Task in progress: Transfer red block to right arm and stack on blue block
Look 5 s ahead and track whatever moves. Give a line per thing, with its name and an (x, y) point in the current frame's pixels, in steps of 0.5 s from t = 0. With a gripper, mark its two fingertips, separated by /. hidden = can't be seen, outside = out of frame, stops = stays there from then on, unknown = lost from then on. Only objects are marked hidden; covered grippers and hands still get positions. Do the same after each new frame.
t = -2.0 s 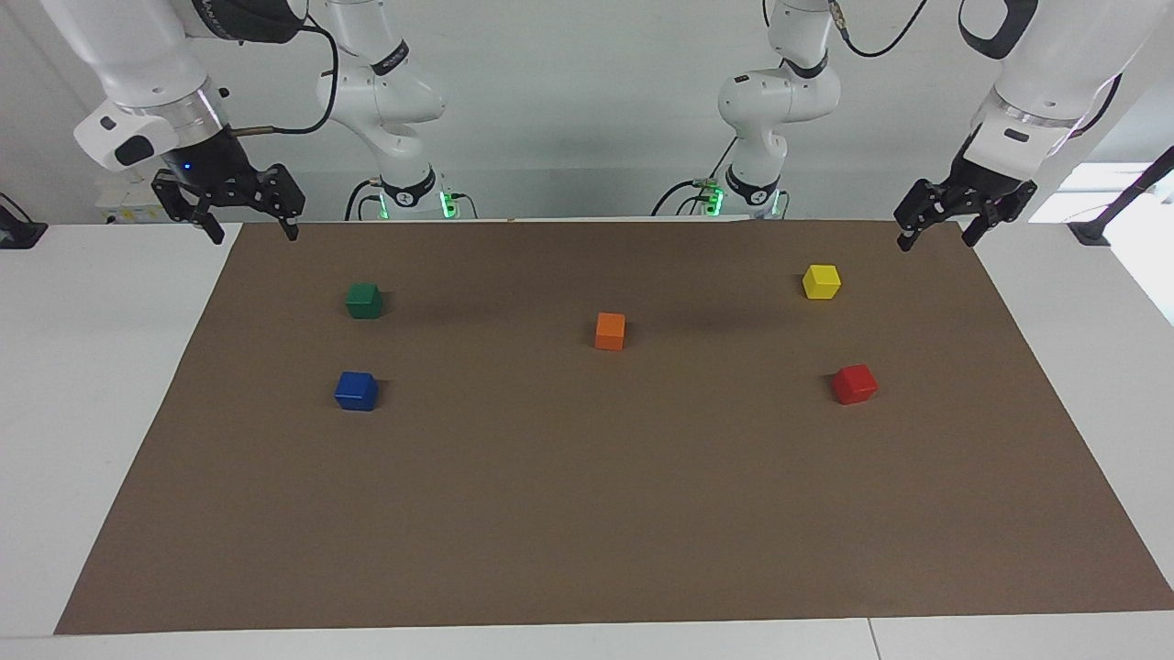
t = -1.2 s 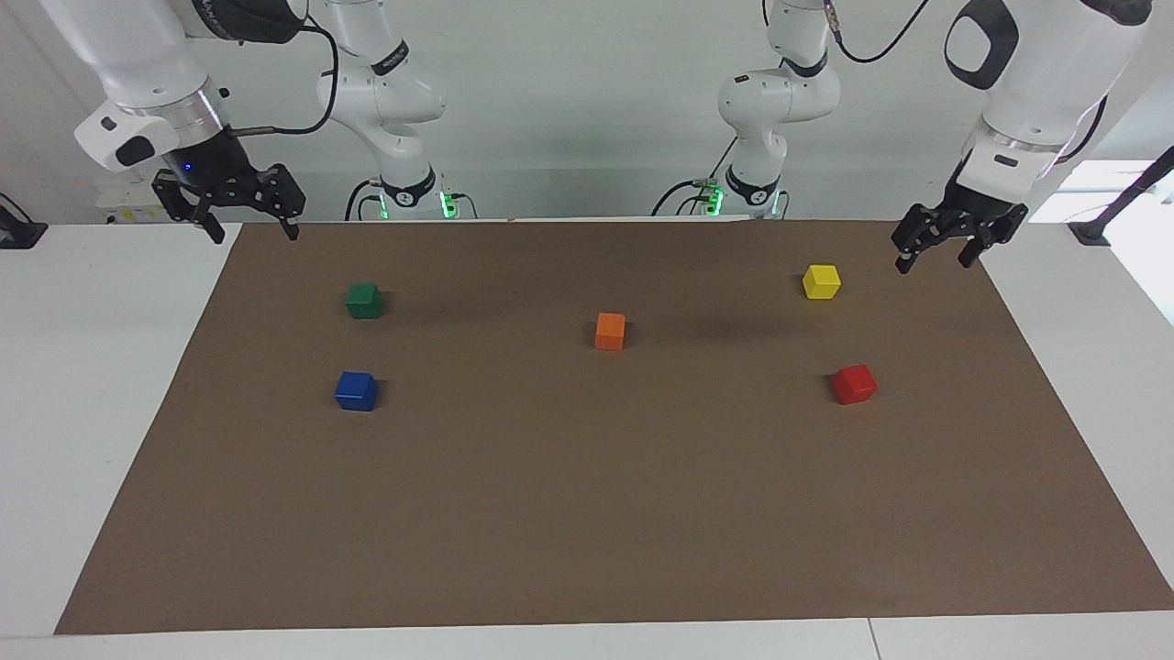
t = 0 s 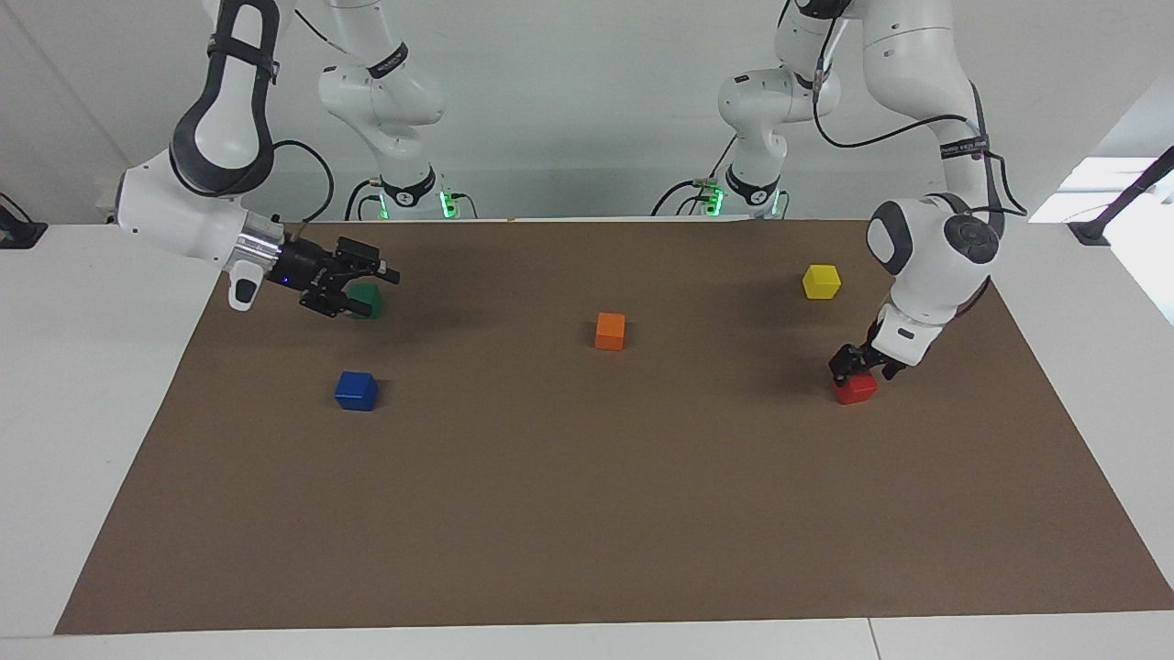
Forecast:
red block: (855, 383) (855, 382) (858, 370) (794, 306) (707, 228) (594, 226) (575, 227) (580, 233) (583, 232) stops
robot's left gripper: (841, 383)/(886, 375) (841, 389)/(873, 383) (848, 377)/(869, 366) (793, 316)/(802, 295) (707, 242)/(708, 216) (595, 244)/(592, 218) (577, 246)/(569, 221) (587, 254)/(578, 229) (586, 250)/(577, 225) (587, 250)/(578, 224) (659, 255)/(650, 210)
robot's right gripper: (372, 310)/(398, 280) (427, 287)/(434, 248) (488, 274)/(471, 234) (514, 234)/(478, 199) (544, 232)/(500, 204) (571, 249)/(529, 221) (593, 253)/(553, 226) (598, 249)/(559, 222) (599, 244)/(573, 226) stops

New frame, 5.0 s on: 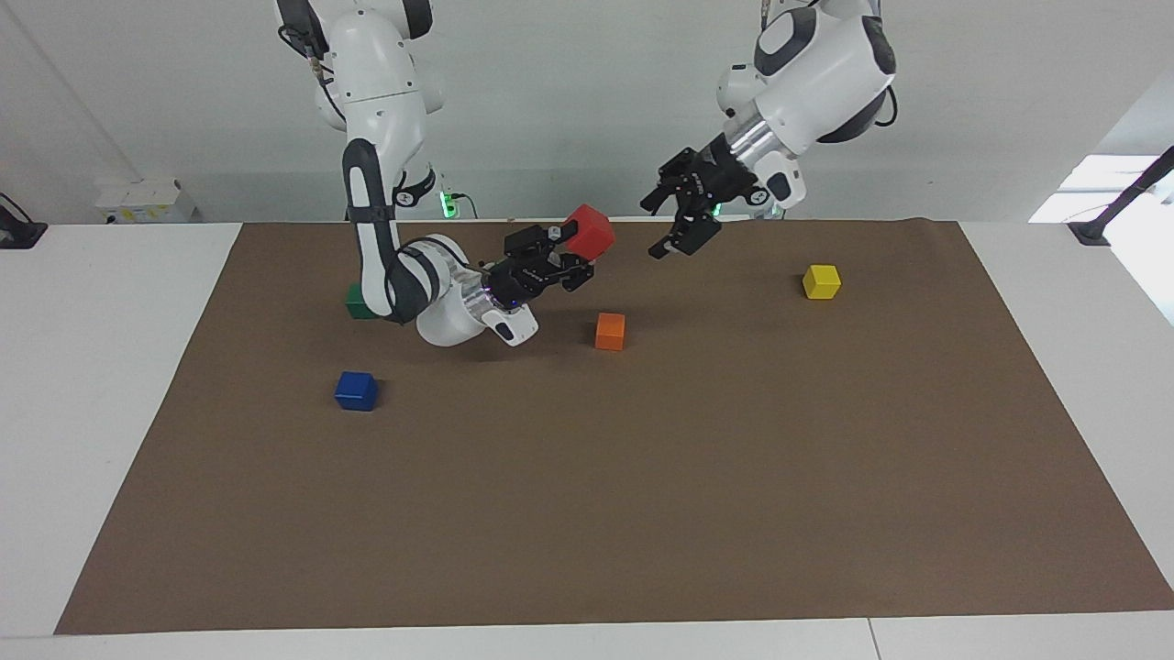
red block: (589, 233) (598, 250) (600, 263) (569, 273) (508, 291) (434, 309) (373, 324) (352, 347) (342, 363) (343, 370) (346, 374)
robot's left gripper: (650, 254)/(641, 209) (792, 286)/(790, 247) (900, 281)/(924, 255) (926, 257)/(982, 243) (912, 268)/(969, 257) (916, 263)/(970, 252) (912, 249)/(971, 242) (898, 250)/(958, 245) (879, 249)/(941, 246) stops
robot's right gripper: (602, 243)/(578, 226) (610, 262)/(590, 243) (608, 279)/(602, 254) (568, 289)/(573, 262) (504, 306)/(522, 283) (421, 318)/(452, 305) (354, 329)/(389, 326) (332, 355)/(365, 354) (325, 366)/(358, 366) (326, 378)/(359, 377) (326, 379)/(362, 380)

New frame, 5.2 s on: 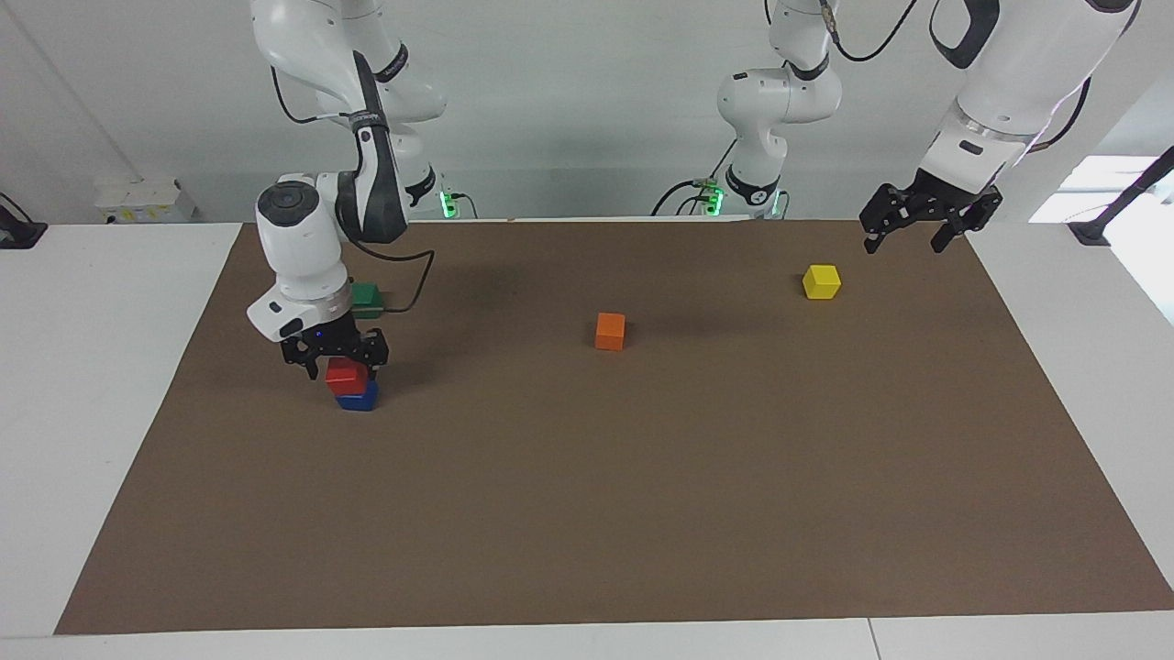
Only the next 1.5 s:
robot's right gripper: (317, 376)/(369, 377) (307, 351)/(364, 351) (282, 302)/(345, 298) (241, 245)/(309, 243)

